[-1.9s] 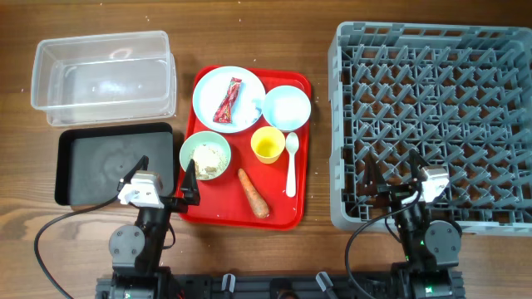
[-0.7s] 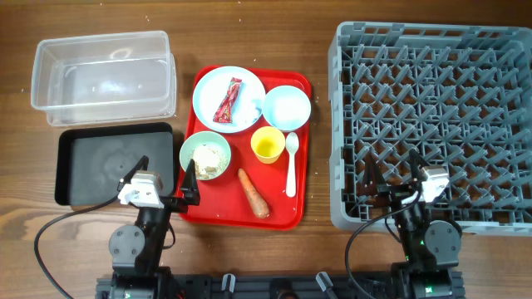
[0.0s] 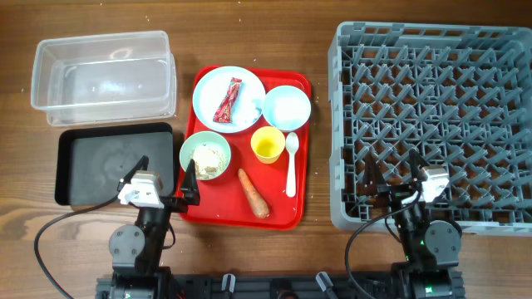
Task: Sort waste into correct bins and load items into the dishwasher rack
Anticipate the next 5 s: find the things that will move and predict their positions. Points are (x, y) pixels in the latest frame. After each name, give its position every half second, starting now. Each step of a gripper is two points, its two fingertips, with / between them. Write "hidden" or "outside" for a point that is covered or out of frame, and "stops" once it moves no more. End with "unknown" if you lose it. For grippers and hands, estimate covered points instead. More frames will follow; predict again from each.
red candy wrapper: (227, 100) (227, 100) (227, 100) (227, 100) (227, 100) (226, 100) (222, 100) (218, 99) hidden (140, 88) (140, 87)
robot's left gripper: (147, 157)/(191, 161) (147, 157)/(191, 161) (146, 152)/(190, 153) (148, 148)/(192, 143) (164, 82)/(206, 82) (205, 91)/(239, 93) (221, 107)/(240, 108) (223, 107)/(223, 107) (165, 55)/(165, 55) (125, 64)/(152, 58) (214, 88)/(242, 90)
robot's right gripper: (369, 155)/(409, 151) (368, 155)/(407, 151) (369, 153)/(412, 147) (365, 140)/(408, 138) (363, 143)/(405, 141) stops

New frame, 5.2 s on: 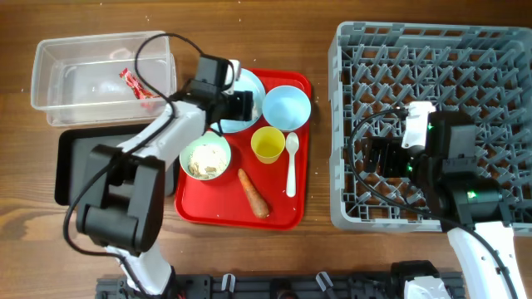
crumpled white tissue: (251, 110) hidden hidden hidden (71, 86) (71, 80) stops
yellow cup: (268, 145) (268, 145) (268, 145) (268, 145) (268, 145) (268, 145) (267, 141) (265, 122) (280, 102) (300, 109) (309, 111)
robot's left gripper: (227, 101)/(255, 105) (246, 111)/(253, 112) (212, 74)/(218, 74) (119, 69)/(146, 62) (156, 92)/(178, 87) (229, 127)/(251, 129) (248, 142)/(258, 144) (251, 129)/(251, 129) (269, 96)/(269, 96) (290, 112)/(290, 112) (297, 112)/(297, 112)
robot's right gripper: (363, 143)/(405, 142) (363, 143)/(405, 142) (363, 144)/(405, 143) (363, 144)/(405, 143) (363, 144)/(405, 143) (363, 144)/(405, 143) (363, 144)/(405, 143) (365, 133)/(408, 134) (316, 121)/(336, 97) (313, 132)/(320, 98) (314, 131)/(319, 100)

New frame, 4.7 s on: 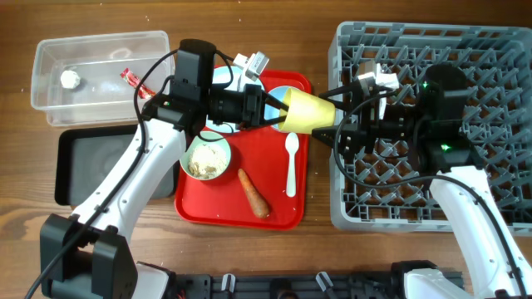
yellow cup: (307, 111) (310, 110) (313, 110) (315, 110) (317, 110) (354, 115) (445, 125) (484, 156) (491, 171) (489, 177) (488, 178)
robot's left gripper: (296, 115)/(296, 115) (299, 114)/(299, 114) (304, 118)/(304, 118) (306, 118)/(306, 118) (280, 112)/(292, 105) (195, 129)/(217, 117) (168, 136)/(195, 123) stops
robot's right gripper: (314, 133)/(319, 98) (314, 131)/(319, 101) (314, 131)/(319, 101) (315, 128)/(318, 106) (315, 125)/(320, 107) (332, 127)/(349, 124) (442, 115)/(468, 128) (483, 150)/(504, 171) (483, 159)/(504, 180) (480, 156)/(510, 185) (451, 120)/(478, 146)

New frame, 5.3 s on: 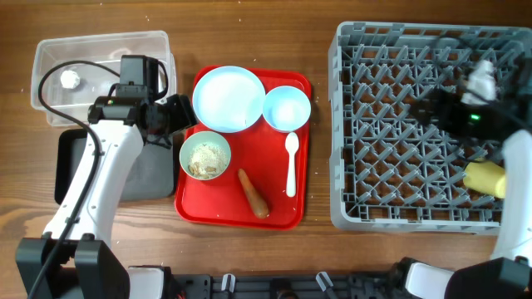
light blue bowl: (287, 108) (287, 108) (286, 108) (288, 103) (294, 87) (407, 55) hidden hidden hidden hidden hidden
robot's left gripper: (168, 126)/(195, 114) (172, 136)/(200, 125) (172, 138)/(200, 127) (172, 138)/(200, 128) (172, 139)/(200, 128) (171, 139)/(200, 128) (171, 139)/(200, 128) (171, 139)/(200, 128) (171, 139)/(200, 128) (169, 140)/(202, 127) (165, 147)/(202, 132)
robot's right gripper: (403, 108)/(434, 120) (299, 89)/(335, 81) (295, 105)/(318, 104) (304, 112)/(307, 112) (318, 86)/(318, 86) (455, 62)/(455, 62) outside (530, 106)/(530, 106) (461, 113)/(477, 116) (419, 80)/(459, 88) (303, 122)/(344, 117)

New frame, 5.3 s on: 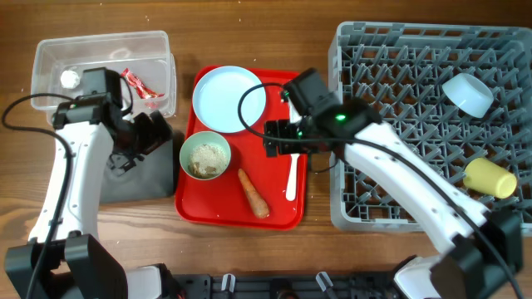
white plastic spoon: (293, 167) (293, 167) (293, 167) (293, 167) (293, 167) (295, 167) (288, 166) (297, 147) (327, 140) (356, 137) hidden
robot's right gripper: (265, 144)/(301, 142) (273, 162)/(304, 165) (275, 161)/(304, 165) (269, 165)/(297, 169) (287, 165)/(300, 166) (294, 163)/(301, 164) (285, 161)/(287, 161) (289, 147)/(292, 147) (359, 120)/(362, 121) (350, 125)/(365, 127) (346, 126)/(362, 128)

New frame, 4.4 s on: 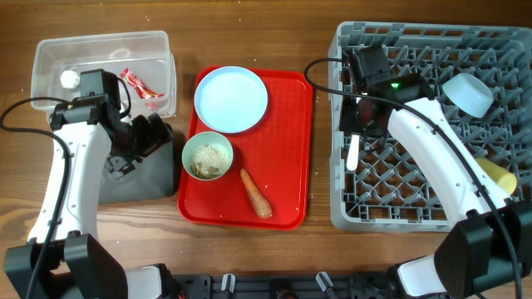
white plastic spoon: (356, 137) hidden (346, 145) stops
orange carrot: (256, 194) (256, 194) (256, 194) (256, 194) (256, 194) (257, 194) (233, 173) (178, 162) (113, 169) (88, 172) (90, 174)
robot's left gripper: (135, 165)/(169, 140) (136, 165)/(170, 140) (185, 166)/(222, 148) (246, 197)/(282, 178) (247, 206)/(272, 190) (257, 200)/(262, 197) (255, 176)/(261, 173) (135, 152)/(140, 147) (88, 178)/(91, 170) (109, 139)/(132, 115) (226, 143)/(251, 143)
robot's right gripper: (353, 125)/(363, 126) (347, 127)/(362, 128) (362, 111)/(390, 117) (365, 114)/(394, 119) stops

